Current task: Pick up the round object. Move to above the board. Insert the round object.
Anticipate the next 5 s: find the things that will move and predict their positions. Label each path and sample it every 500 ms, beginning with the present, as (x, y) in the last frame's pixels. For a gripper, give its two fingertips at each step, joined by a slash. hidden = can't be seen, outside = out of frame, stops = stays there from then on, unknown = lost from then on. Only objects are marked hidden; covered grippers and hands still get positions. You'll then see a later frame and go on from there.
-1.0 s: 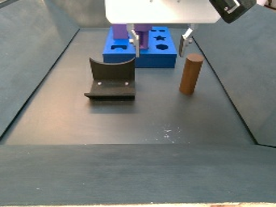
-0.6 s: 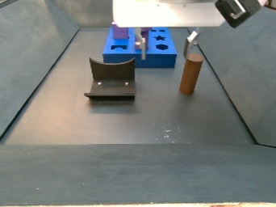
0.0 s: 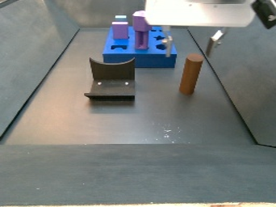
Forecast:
brown cylinder: (191, 74) (191, 74) (191, 74) (193, 74) (194, 73) (193, 73) (201, 65) (205, 49) (194, 20) hidden hidden
gripper: (172, 55)/(207, 56) (181, 62)/(213, 63) (177, 70)/(208, 69) (186, 71)/(200, 70) (187, 70)/(201, 69) (187, 70)/(201, 70) (195, 61)/(210, 61) (201, 45)/(217, 46) (185, 7)/(201, 7) outside outside

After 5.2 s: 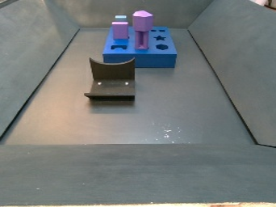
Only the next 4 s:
brown cylinder: hidden hidden hidden (134, 4) (136, 9) (138, 15) (139, 20) (141, 21) (139, 23)
gripper: outside outside outside outside (126, 8)/(138, 7) (130, 15)/(141, 14) (135, 19)/(146, 18) (136, 19)/(147, 18) (134, 23)/(144, 22)

